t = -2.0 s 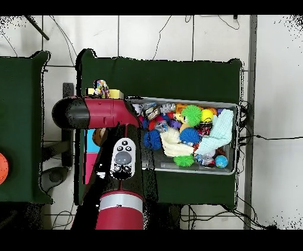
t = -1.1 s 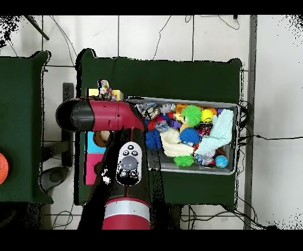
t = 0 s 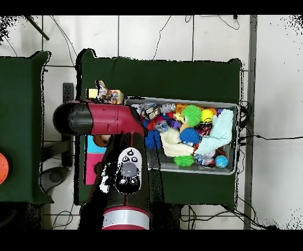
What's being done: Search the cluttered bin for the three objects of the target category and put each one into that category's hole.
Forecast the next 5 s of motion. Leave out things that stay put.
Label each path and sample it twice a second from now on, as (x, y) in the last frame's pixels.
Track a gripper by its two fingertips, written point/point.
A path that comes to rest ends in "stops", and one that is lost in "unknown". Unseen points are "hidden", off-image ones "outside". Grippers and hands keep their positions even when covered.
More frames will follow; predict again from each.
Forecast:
multicolored rope toy: (107, 95) (103, 96) (101, 97) (101, 97) (101, 97) (101, 97) (101, 97) (103, 95) (104, 94) stops
gripper: (100, 103)/(100, 103) (93, 109)/(103, 109) (91, 110)/(101, 111) (90, 108)/(100, 109) (94, 105)/(94, 105) (93, 103)/(93, 103) (94, 97)/(94, 97) (99, 94)/(99, 94) (103, 91)/(103, 91) stops

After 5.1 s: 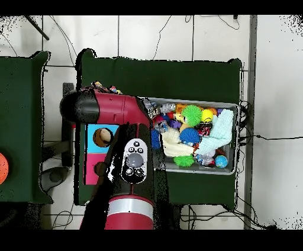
multicolored rope toy: (105, 94) (105, 94) (105, 94) (105, 94) (109, 95) (112, 97) (107, 101) (101, 103) (102, 104) stops
gripper: (105, 92)/(105, 92) (105, 91)/(105, 91) (105, 91)/(105, 91) (106, 92)/(106, 92) (110, 95)/(110, 95) (115, 99)/(115, 99) (110, 106)/(110, 106) (99, 111)/(99, 111) (102, 110)/(102, 110) (107, 103)/(107, 103) (107, 104)/(107, 104)

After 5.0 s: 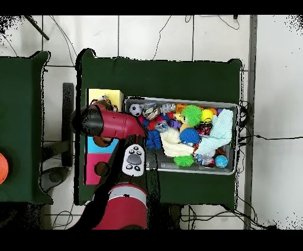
gripper: (107, 104)/(107, 104) (106, 105)/(106, 105) (103, 108)/(103, 108) (99, 105)/(99, 105) (96, 102)/(96, 102) (99, 99)/(99, 99) (109, 95)/(109, 95) (117, 95)/(117, 95) (113, 98)/(113, 98) (108, 99)/(108, 99) (111, 95)/(111, 95)

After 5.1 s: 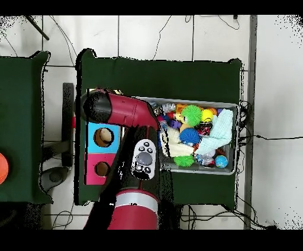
gripper: (113, 94)/(113, 94) (113, 93)/(113, 93) (107, 95)/(107, 95) (103, 97)/(103, 97) (108, 99)/(108, 99) (107, 99)/(107, 99) (107, 99)/(107, 99) (108, 103)/(108, 103) (106, 106)/(106, 106) stops

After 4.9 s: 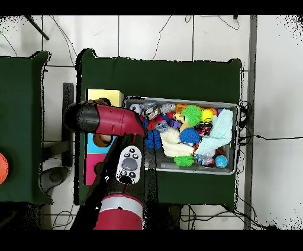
gripper: (105, 106)/(105, 106) (106, 106)/(106, 106) (106, 107)/(106, 107) (105, 107)/(105, 107) (98, 107)/(98, 107) (93, 104)/(93, 104) (97, 106)/(97, 106) (101, 105)/(101, 105) (103, 107)/(103, 107) stops

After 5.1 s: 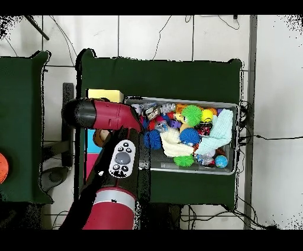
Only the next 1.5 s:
gripper: (105, 106)/(105, 106) (97, 97)/(97, 97) (101, 91)/(101, 91) (119, 93)/(119, 93)

